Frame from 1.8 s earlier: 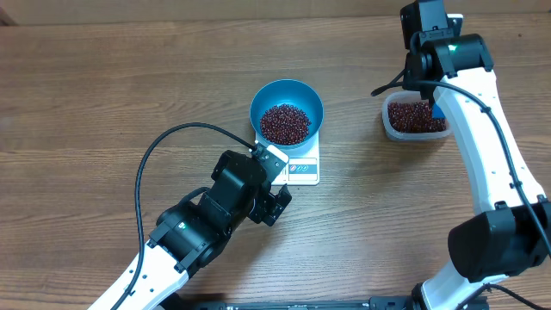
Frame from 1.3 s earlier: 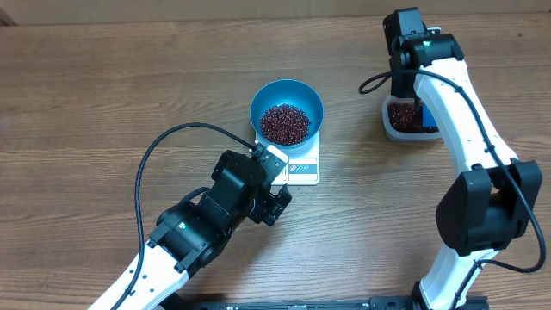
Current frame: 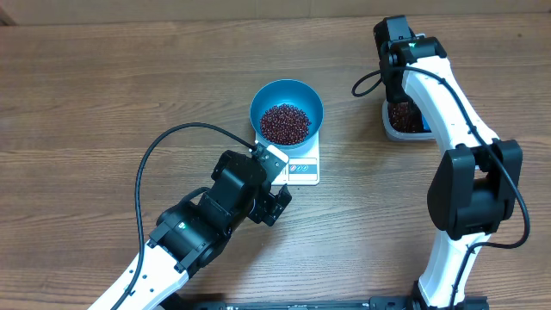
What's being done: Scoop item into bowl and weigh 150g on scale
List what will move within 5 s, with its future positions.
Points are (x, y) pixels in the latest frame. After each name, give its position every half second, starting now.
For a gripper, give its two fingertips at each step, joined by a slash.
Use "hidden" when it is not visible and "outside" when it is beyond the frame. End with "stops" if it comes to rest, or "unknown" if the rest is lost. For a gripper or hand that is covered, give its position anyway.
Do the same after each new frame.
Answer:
blue plastic scoop: (430, 118) (424, 118) (419, 118) (413, 116) (414, 115) (416, 115) (418, 115) (421, 114) (424, 108) (422, 103) (409, 96)
robot's right gripper: (422, 92)/(422, 92) (418, 95)/(418, 95) (406, 100)/(406, 100) (399, 98)/(399, 98) (405, 95)/(405, 95) (408, 93)/(408, 93) (423, 97)/(423, 97) (435, 99)/(435, 99) (441, 94)/(441, 94) (445, 92)/(445, 92) (436, 86)/(436, 86)

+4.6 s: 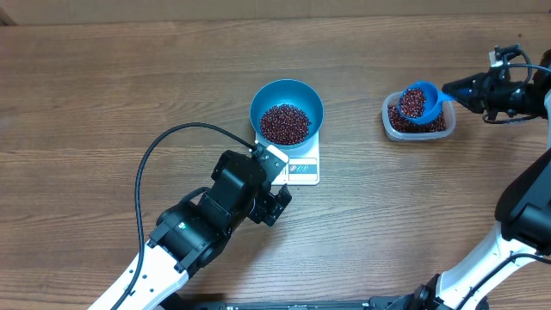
blue plastic scoop: (422, 102) (406, 95) (391, 88) (364, 78) (316, 85) (298, 100) (299, 105) (301, 110) (303, 111) stops
robot's right gripper: (444, 90)/(444, 90) (433, 84)/(433, 84) (426, 74)/(426, 74) (384, 63)/(384, 63) (331, 67)/(331, 67) (304, 79)/(304, 79) (299, 83)/(299, 83) stops

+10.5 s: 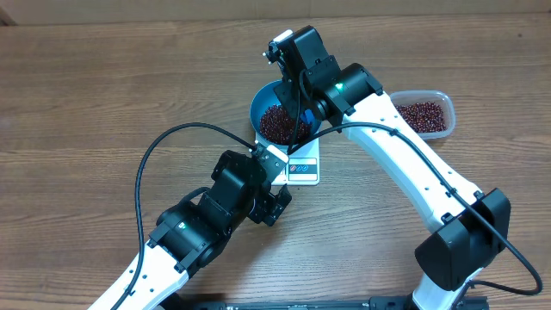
blue plastic scoop: (305, 112) (302, 108) (303, 106) (313, 103) (357, 95) (401, 88) (434, 93) (453, 98) (431, 95) (370, 93) (308, 90)
robot's right gripper: (294, 85)/(294, 85) (296, 84)/(296, 84) (304, 80)/(304, 80) (304, 80)/(304, 80) (327, 67)/(327, 67) (411, 60)/(411, 60) (447, 69)/(447, 69) (455, 65)/(455, 65) (432, 60)/(432, 60) (342, 53)/(342, 53) (306, 70)/(306, 70)

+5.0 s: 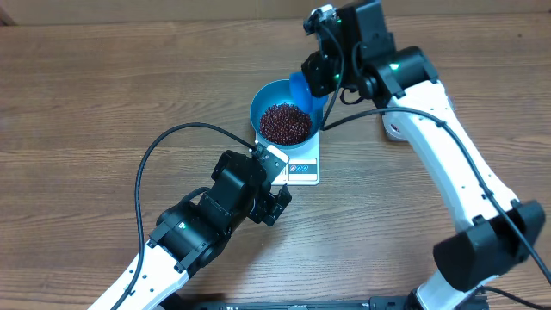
blue plastic scoop: (308, 90) (304, 95) (303, 101) (302, 105) (301, 109) (299, 113) (295, 117) (285, 121) (282, 122) (290, 117) (297, 111)
robot's right gripper: (306, 70)/(306, 70) (302, 71)/(302, 71) (300, 77)/(300, 77) (293, 83)/(293, 83) (293, 86)/(293, 86) (290, 94)/(290, 94) (286, 99)/(286, 99) (278, 104)/(278, 104) (279, 102)/(279, 102) (293, 92)/(293, 92) (297, 83)/(297, 83)

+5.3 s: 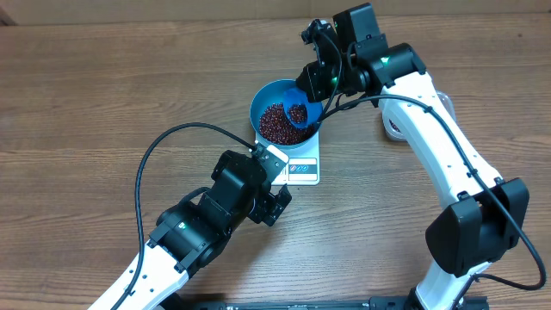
blue plastic scoop: (302, 107) (300, 111) (305, 110) (309, 111) stops

